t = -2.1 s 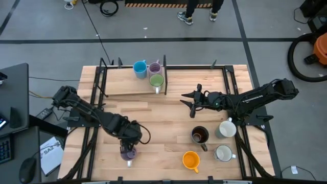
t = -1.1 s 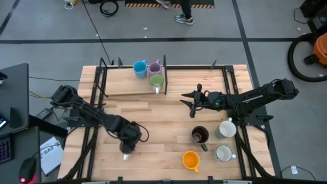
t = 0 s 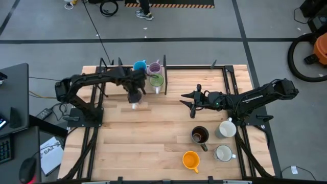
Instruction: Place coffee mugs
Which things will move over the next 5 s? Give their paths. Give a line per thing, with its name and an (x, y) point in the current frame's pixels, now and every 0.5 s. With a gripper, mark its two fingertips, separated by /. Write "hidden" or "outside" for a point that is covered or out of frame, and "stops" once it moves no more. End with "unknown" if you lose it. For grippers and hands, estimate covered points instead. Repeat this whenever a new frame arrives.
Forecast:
purple mug with white handle: (134, 97) (139, 86) (140, 84) (140, 84) (141, 83) (141, 83) (141, 82) (142, 82) hidden (142, 82) (142, 82)
robot's left gripper: (135, 91)/(135, 92) (139, 80)/(139, 81) (139, 79)/(139, 79) (139, 78)/(140, 79) (140, 78)/(140, 79) (140, 77)/(141, 79) (139, 74)/(140, 78) (141, 75)/(141, 79) (152, 100)/(151, 104) (166, 110)/(165, 114) (181, 120)/(178, 123)
robot's right gripper: (180, 100)/(181, 95) (180, 100)/(181, 95) (180, 100)/(181, 95) (180, 100)/(181, 95) (180, 100)/(181, 95) (180, 100)/(181, 95) (180, 100)/(181, 95) (180, 100)/(181, 95) (180, 108)/(181, 103) (190, 111)/(191, 106) (202, 122)/(204, 118)

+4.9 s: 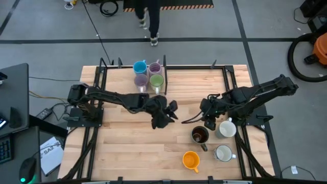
dark green mug: (200, 136) (200, 136) (200, 136) (200, 136) (199, 135) (199, 134) (189, 129) (180, 124) (168, 120) (150, 117) (134, 106)
robot's left gripper: (178, 118)/(175, 121) (187, 132)/(184, 133) (191, 133)/(189, 134) (193, 133)/(189, 134) (194, 133)/(189, 134) (194, 131)/(189, 131) (189, 130)/(188, 130) (183, 123)/(182, 123) (165, 118)/(164, 119) (141, 121)/(141, 122) (127, 114)/(127, 116)
robot's right gripper: (201, 120)/(202, 116) (210, 126)/(212, 122) (207, 123)/(210, 120) (206, 123)/(208, 119) (205, 122)/(207, 118) (205, 122)/(207, 118) (205, 122)/(207, 118) (203, 118)/(205, 114) (201, 103)/(203, 98) stops

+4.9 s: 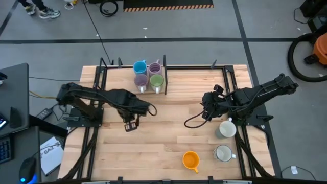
dark green mug: (136, 110) (126, 90) (120, 76) (122, 72) (124, 68) (124, 68) (121, 70) (120, 62) (121, 64) (122, 66) (124, 67)
robot's left gripper: (129, 117)/(130, 118) (123, 97)/(124, 98) (122, 75)/(123, 76) (125, 74)/(126, 75) (128, 72)/(128, 73) (128, 73)/(128, 74) (124, 74)/(125, 75) (124, 67)/(125, 68) (124, 70)/(124, 71) (127, 70)/(127, 71) (128, 71)/(128, 71)
robot's right gripper: (200, 103)/(202, 99) (200, 104)/(202, 99) (197, 101)/(199, 96) (189, 99)/(190, 94) (186, 98)/(188, 94) (186, 98)/(187, 93) (185, 98)/(187, 94) (185, 98)/(187, 94) (190, 96)/(191, 91) stops

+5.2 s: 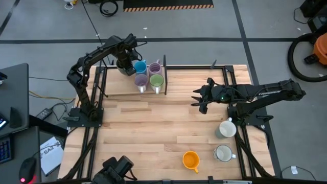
robot's left gripper: (128, 70)/(129, 71) (128, 72)/(129, 73) (128, 72)/(129, 73) (129, 74)/(129, 75) (128, 73)/(129, 75) (127, 72)/(128, 75) (127, 71)/(129, 73) (126, 70)/(127, 73) (138, 77)/(138, 80) (158, 86)/(157, 91) (160, 96)/(159, 100)
robot's right gripper: (191, 97)/(193, 92) (191, 97)/(193, 92) (191, 97)/(192, 92) (191, 97)/(192, 92) (191, 97)/(192, 92) (191, 97)/(192, 92) (191, 97)/(192, 93) (190, 98)/(192, 93) (190, 97)/(192, 92) (191, 102)/(192, 97) (197, 103)/(198, 99)

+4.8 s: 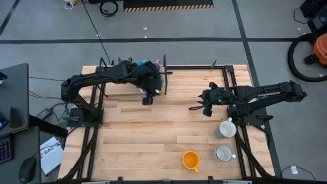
plain white mug: (226, 129) (226, 129) (226, 129) (223, 131) (220, 133) (215, 132) (203, 123) (198, 119) (198, 119) stops
robot's left gripper: (160, 91)/(160, 95) (159, 103)/(159, 107) (156, 110)/(156, 114) (152, 116)/(151, 120) (153, 116)/(152, 120) (153, 115)/(153, 119) (158, 112)/(157, 116) (161, 112)/(160, 116) (169, 114)/(169, 118) (180, 112)/(179, 118) (178, 113)/(178, 118)
robot's right gripper: (197, 102)/(198, 97) (202, 108)/(203, 103) (219, 117)/(217, 112) (224, 124)/(221, 120) (220, 129)/(218, 126) (213, 124)/(213, 124) (202, 114)/(203, 113) (200, 112)/(200, 111) (200, 112)/(201, 111) (203, 109)/(203, 108) (204, 104)/(205, 102)

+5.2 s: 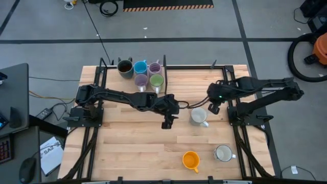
plain white mug: (198, 117) (198, 117) (198, 117) (198, 117) (198, 117) (196, 117) (194, 118) (189, 119) (182, 120) (173, 123) (167, 125)
robot's left gripper: (179, 111)/(178, 117) (185, 104)/(186, 108) (191, 107)/(192, 111) (193, 106)/(195, 110) (193, 106)/(196, 111) (193, 109)/(195, 113) (193, 110)/(194, 112) (191, 110)/(191, 111) (185, 111)/(185, 112) (173, 113)/(173, 114) (169, 115)/(169, 116)
robot's right gripper: (208, 101)/(209, 99) (207, 91)/(209, 90) (208, 94)/(209, 93) (211, 93)/(211, 93) (211, 93)/(211, 93) (210, 94)/(210, 94) (210, 95)/(210, 95) stops

